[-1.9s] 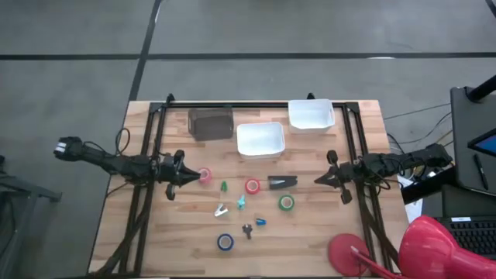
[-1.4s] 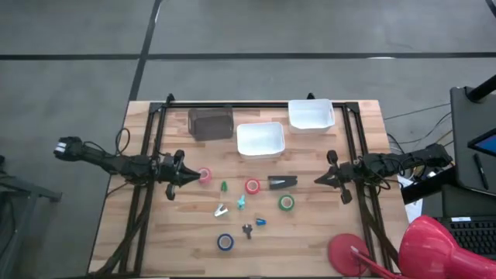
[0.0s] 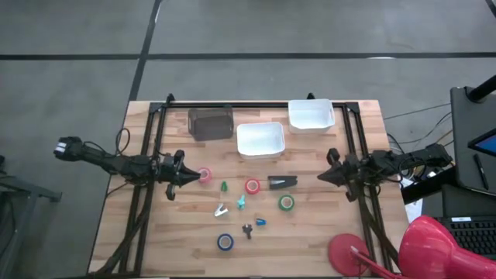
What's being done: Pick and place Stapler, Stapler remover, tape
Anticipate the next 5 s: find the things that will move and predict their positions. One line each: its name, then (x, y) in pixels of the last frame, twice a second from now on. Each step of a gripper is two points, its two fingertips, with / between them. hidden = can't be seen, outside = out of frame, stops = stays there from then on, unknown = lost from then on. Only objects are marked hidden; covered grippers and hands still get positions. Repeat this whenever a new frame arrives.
green tape roll: (286, 202) (286, 202) (286, 202) (286, 202) (286, 202) (286, 202) (286, 203) (285, 202) (287, 189) (291, 172) (297, 153)
robot's right gripper: (318, 178)/(318, 178) (306, 183)/(306, 183) (291, 190)/(292, 186) (287, 196)/(290, 191) (287, 200)/(290, 195) (288, 198)/(288, 196) (287, 198)/(288, 196) (286, 197)/(287, 195) (287, 186)/(288, 183) (294, 169)/(295, 167) (299, 150)/(301, 149)

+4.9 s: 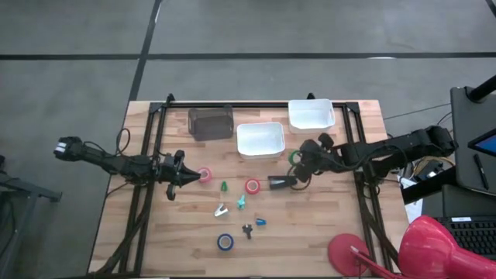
green tape roll: (296, 157) (306, 125) (309, 115) hidden hidden hidden (305, 116) stops
robot's right gripper: (299, 154)/(300, 152) (309, 122)/(311, 121) (310, 113)/(313, 112) (307, 118)/(309, 117) (305, 117)/(307, 116) (301, 116)/(309, 112) (276, 143)/(281, 135) (261, 180)/(261, 170) (254, 193)/(254, 183) (251, 197)/(250, 189) (253, 192)/(253, 191)

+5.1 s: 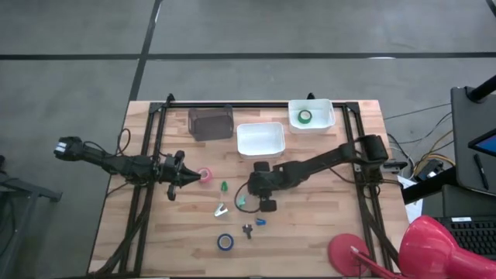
red tape roll: hidden (275, 137) hidden hidden hidden hidden hidden hidden hidden (314, 112) (314, 112)
robot's right gripper: (254, 191)/(254, 189) (266, 160)/(266, 157) (289, 120)/(291, 117) (303, 109)/(305, 108) (306, 115)/(308, 113) (305, 117)/(308, 116) (306, 115)/(312, 111) (303, 111)/(312, 106) (285, 139)/(289, 130) (282, 173)/(283, 163) (279, 177)/(280, 167)

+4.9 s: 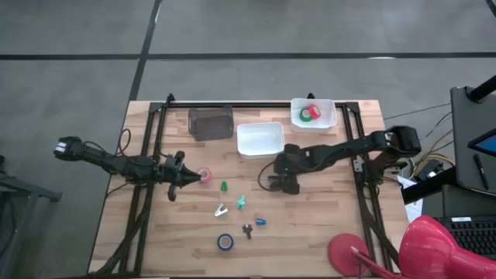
black stapler: (282, 182) (281, 182) (279, 182) (279, 182) (275, 180) (265, 164) (260, 143) (261, 141) stops
robot's right gripper: (280, 177)/(281, 167) (278, 179)/(279, 169) (276, 182)/(276, 174) (276, 179)/(277, 178) (273, 181)/(273, 180) (259, 161)/(259, 160) (259, 136)/(259, 135) (262, 135)/(262, 134) (259, 139)/(259, 136) (257, 135)/(259, 127) (251, 164)/(251, 154)

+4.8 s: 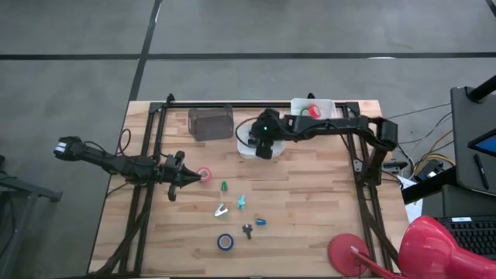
small blue stapler: (260, 222) hidden hidden hidden hidden hidden hidden hidden hidden hidden (260, 150)
robot's right gripper: (255, 140)/(257, 131) (255, 202)/(253, 192) (258, 222)/(257, 211) (261, 226)/(260, 215) (261, 225)/(260, 216) (262, 222)/(261, 218) (260, 214)/(260, 211) (258, 179)/(257, 175) (260, 148)/(261, 144) stops

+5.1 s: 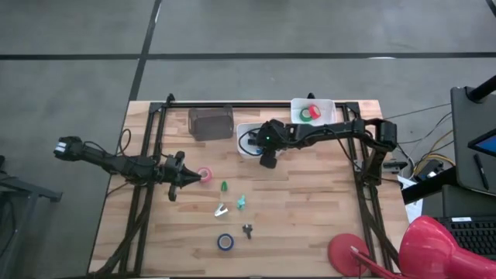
robot's left gripper: (200, 178)/(200, 179) (200, 178)/(200, 179) (200, 178)/(200, 179) (200, 178)/(200, 179) (200, 177)/(200, 179) (200, 174)/(200, 176) (201, 162)/(201, 163) (216, 167)/(217, 169) (219, 169)/(227, 176) (224, 179)/(232, 185) (224, 185)/(232, 191)
robot's right gripper: (260, 150)/(262, 143) (254, 168)/(255, 160) (249, 194)/(248, 187) (253, 207)/(252, 203) (260, 198)/(260, 198) (282, 163)/(282, 163) (290, 151)/(290, 151) stops

